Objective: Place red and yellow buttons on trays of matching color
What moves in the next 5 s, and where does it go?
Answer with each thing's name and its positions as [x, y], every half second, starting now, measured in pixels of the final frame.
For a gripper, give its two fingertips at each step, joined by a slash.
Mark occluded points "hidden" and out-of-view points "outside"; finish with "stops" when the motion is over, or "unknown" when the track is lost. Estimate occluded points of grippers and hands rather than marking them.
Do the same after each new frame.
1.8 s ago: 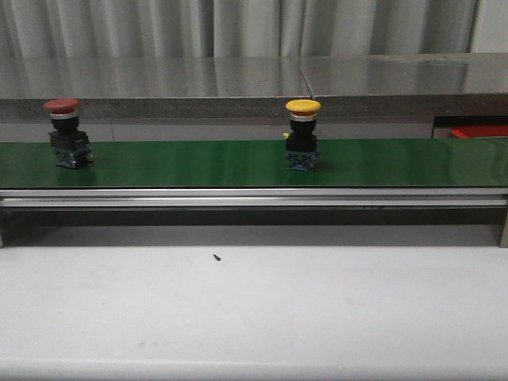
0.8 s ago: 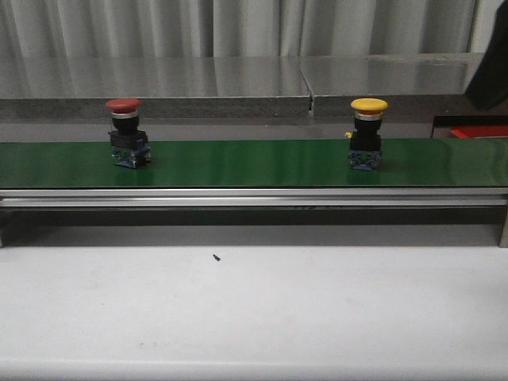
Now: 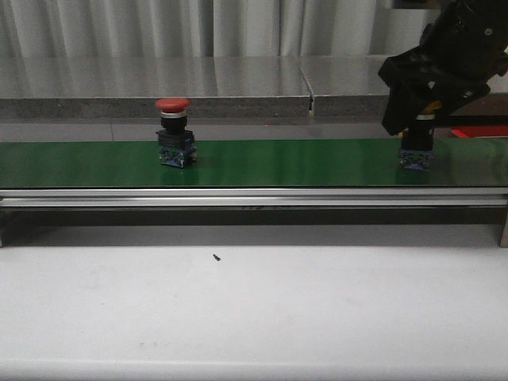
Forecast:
yellow push button: [418, 134] [502, 97] hidden hidden hidden hidden hidden hidden hidden hidden hidden
red push button: [175, 133] [203, 133] [233, 133] [264, 132] [294, 132] [325, 132] [358, 131] [381, 131] hidden hidden hidden
robot's right gripper: [403, 129]/[435, 125] [496, 90]/outside outside outside outside outside [426, 109]/[468, 106] [389, 126]/[425, 123] [422, 95]/[443, 95] outside outside

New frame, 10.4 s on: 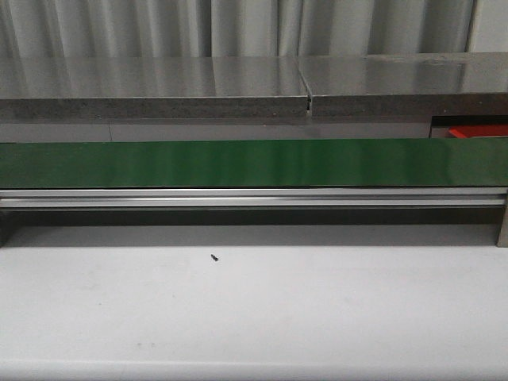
yellow push button: hidden hidden hidden hidden hidden hidden hidden [2, 140] [14, 139] [42, 138] [72, 137]

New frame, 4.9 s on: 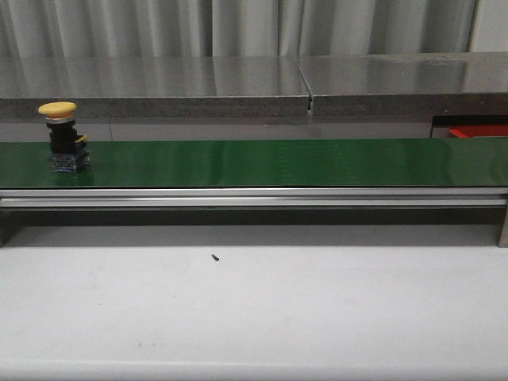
yellow push button: [65, 137] [97, 137] [129, 137] [161, 137] [191, 137] [221, 136] [253, 136] [285, 136] [316, 136] [347, 135] [379, 135]
red push button: hidden hidden hidden hidden hidden hidden [14, 136] [37, 136] [66, 135] [94, 135] [125, 135]

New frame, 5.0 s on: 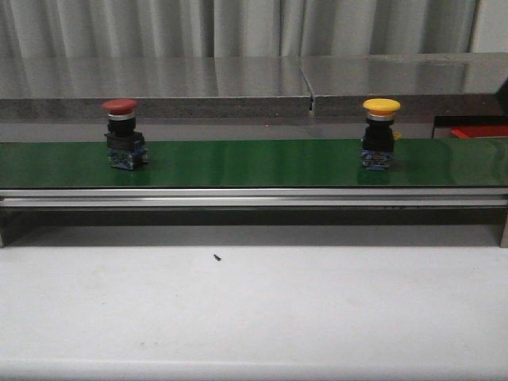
yellow push button: [379, 135] [414, 134] [451, 139] hidden hidden hidden hidden hidden hidden hidden hidden
red push button: [125, 135] [156, 134] [187, 134] [216, 134] [245, 134] [275, 133] [306, 133] [335, 133] [367, 133] hidden hidden
robot's right gripper: outside [428, 125]/[476, 123] [427, 137]/[452, 136] outside outside outside outside outside outside [420, 135]/[453, 128] [425, 127]/[445, 124]

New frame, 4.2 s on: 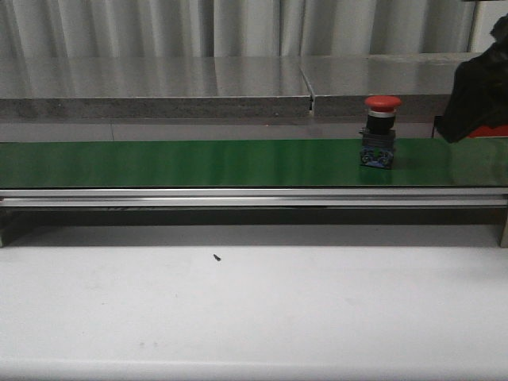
robot's right gripper: [461, 136]/[499, 128] [412, 131]/[443, 125] [463, 100]/[486, 99] outside outside outside outside outside outside outside outside

